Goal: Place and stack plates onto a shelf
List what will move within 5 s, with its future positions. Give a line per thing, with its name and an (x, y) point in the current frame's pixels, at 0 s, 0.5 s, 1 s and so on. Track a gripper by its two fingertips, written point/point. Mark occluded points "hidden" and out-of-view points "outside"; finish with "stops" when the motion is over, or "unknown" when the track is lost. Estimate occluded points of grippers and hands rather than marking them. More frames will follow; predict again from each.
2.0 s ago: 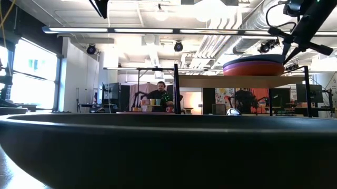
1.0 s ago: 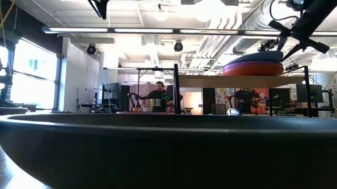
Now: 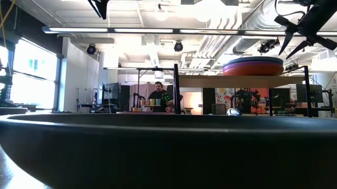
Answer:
pink plate: (144, 115) (144, 115) (144, 115) (144, 115) (144, 115) (144, 115) (144, 115) (145, 115) (147, 114) (145, 115) (138, 106)
robot's left gripper: (101, 18)/(104, 19) (98, 34)/(101, 35) (106, 51)/(109, 51) (111, 68)/(112, 69) (114, 88)/(114, 88) (122, 95)/(120, 96) (130, 107)/(127, 109) (129, 116)/(126, 119) (127, 121)/(126, 122) (126, 120)/(126, 120) (124, 110)/(124, 110)
robot's right gripper: (280, 55)/(285, 58) (266, 26)/(268, 31) outside outside outside outside/(263, 1) stops

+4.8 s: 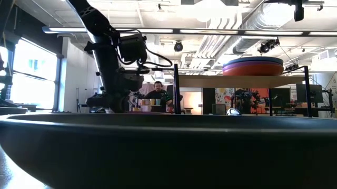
pink plate: (144, 115) (133, 91) (133, 63) (144, 46) (154, 29) (172, 34) (188, 40) (196, 43) (194, 49) (175, 45) (147, 32)
robot's left gripper: (124, 117)/(124, 117) (125, 92)/(125, 92) (126, 65)/(126, 65) (133, 54)/(133, 54) (146, 35)/(146, 35) (164, 41)/(164, 41) (178, 47)/(178, 48) (187, 50)/(187, 51) (178, 59)/(178, 59) (174, 48)/(174, 48) (147, 22)/(147, 22)
robot's right gripper: outside/(263, 2) outside/(263, 3) outside/(263, 6) outside/(263, 6) outside/(263, 6) (263, 2)/(264, 8) (263, 5)/(264, 11) (263, 6)/(265, 12) (264, 7)/(265, 13) (263, 5)/(264, 11) outside/(237, 5)

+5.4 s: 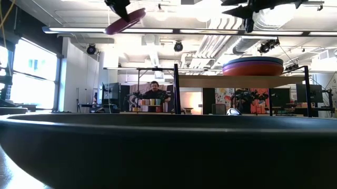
pink plate: (125, 22) (125, 25) (124, 28) (123, 29) (124, 29) (125, 29) (134, 28) (145, 28) (159, 32) (163, 30) (167, 28)
robot's left gripper: (129, 21)/(129, 21) (126, 26)/(126, 26) (126, 28)/(126, 28) (125, 28)/(126, 28) (126, 28)/(126, 28) (126, 28)/(126, 28) (129, 29)/(129, 29) (130, 25)/(130, 25) (140, 34)/(139, 35) (148, 29)/(148, 30) (145, 31)/(145, 31)
robot's right gripper: (221, 6)/(221, 12) (206, 22)/(209, 26) (210, 47)/(214, 49) (217, 60)/(221, 61) (225, 63)/(230, 63) (232, 64)/(237, 64) (216, 42)/(220, 44) (203, 24)/(207, 27) (201, 21)/(205, 25) (197, 27)/(201, 29) (195, 24)/(200, 27)

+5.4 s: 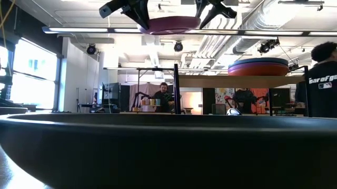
pink plate: (170, 26) (170, 25) (171, 24) (173, 26) (175, 26) (184, 33) (194, 39) (202, 44) (206, 44) (221, 37) (214, 41)
robot's left gripper: (150, 28)/(149, 28) (152, 27)/(151, 27) (154, 26)/(151, 28) (147, 28)/(145, 30) (151, 24)/(150, 26) (157, 17)/(157, 20) (148, 14)/(149, 18) (131, 21)/(132, 24) (127, 24)/(128, 27) (125, 27)/(127, 30) (125, 29)/(127, 31)
robot's right gripper: (195, 26)/(200, 29) (196, 27)/(196, 27) (196, 27)/(196, 27) (197, 27)/(197, 27) (197, 27)/(197, 27) (201, 33)/(201, 33) (209, 40)/(209, 40) (218, 43)/(218, 43) (223, 41)/(223, 41) (242, 34)/(242, 34) (237, 36)/(237, 36)

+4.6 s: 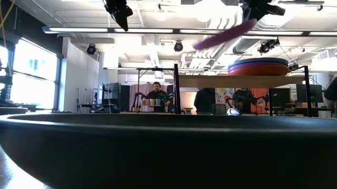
pink plate: (225, 35) (212, 43) (207, 55) (206, 64) (205, 67) (205, 69) stops
robot's left gripper: (125, 28)/(127, 31) (125, 29)/(127, 31) (125, 29)/(127, 31) (125, 29)/(127, 31) (125, 29)/(127, 31) (125, 29)/(127, 31) (125, 29)/(127, 31) (125, 29)/(127, 31) (127, 30)/(128, 32) (123, 33)/(125, 35) (116, 40)/(117, 39)
robot's right gripper: (243, 33)/(243, 33) (234, 40)/(234, 40) (229, 52)/(229, 52) (226, 61)/(226, 61) (226, 66)/(226, 66) (223, 66)/(226, 66) (214, 61)/(218, 63) (207, 69)/(211, 71) (204, 74)/(208, 75) (203, 51)/(206, 53) (224, 23)/(226, 26)

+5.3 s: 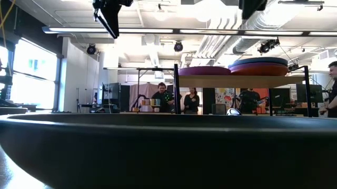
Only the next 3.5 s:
robot's left gripper: (116, 38)/(118, 37) (115, 33)/(118, 30) (110, 22)/(115, 18) (112, 10)/(117, 3) (111, 8)/(116, 1) stops
robot's right gripper: (246, 14)/(245, 19) (315, 24)/(306, 31) outside outside outside outside outside outside

